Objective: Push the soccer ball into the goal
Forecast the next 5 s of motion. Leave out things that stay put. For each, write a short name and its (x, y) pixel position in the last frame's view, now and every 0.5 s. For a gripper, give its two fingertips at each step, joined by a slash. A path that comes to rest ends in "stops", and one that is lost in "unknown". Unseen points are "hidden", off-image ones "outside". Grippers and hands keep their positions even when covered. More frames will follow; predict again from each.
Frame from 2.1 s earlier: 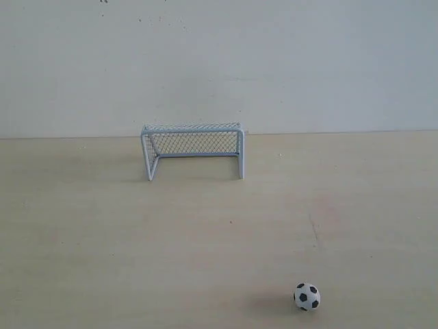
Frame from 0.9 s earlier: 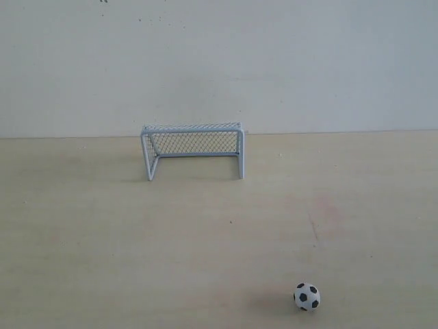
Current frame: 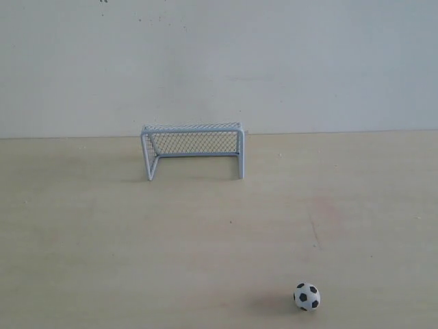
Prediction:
black and white soccer ball: (307, 297) (306, 297) (306, 296) (306, 296) hidden hidden hidden (209, 195) (174, 161) (188, 166) (204, 162)
black robot gripper: outside outside outside outside outside outside (305, 271)/(308, 275) (253, 189)/(255, 193) (268, 158)/(270, 163) (313, 217)/(315, 222) (329, 279)/(332, 285)

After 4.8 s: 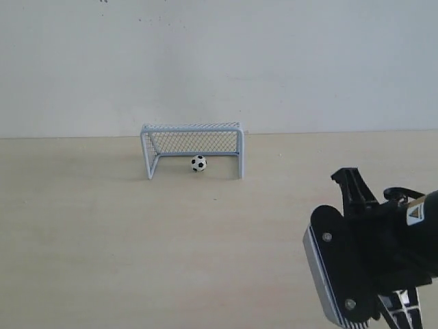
black and white soccer ball: (198, 163) (213, 161) (223, 161) (231, 161) (229, 161) (230, 161) (228, 162) (224, 163) (221, 166) (217, 170) (213, 175)
black robot gripper: (337, 255)/(339, 260) (316, 316)/(320, 321) (318, 321)/(322, 325) (320, 324)/(324, 328) (321, 322)/(325, 328) (316, 321)/(320, 328) outside outside outside outside outside

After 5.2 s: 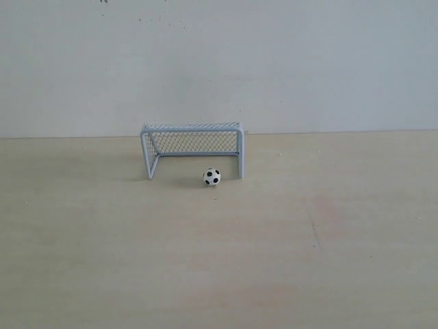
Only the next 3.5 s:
black and white soccer ball: (211, 177) (205, 185) (196, 194) (171, 215) (146, 235) (113, 260) (76, 292) (53, 315)

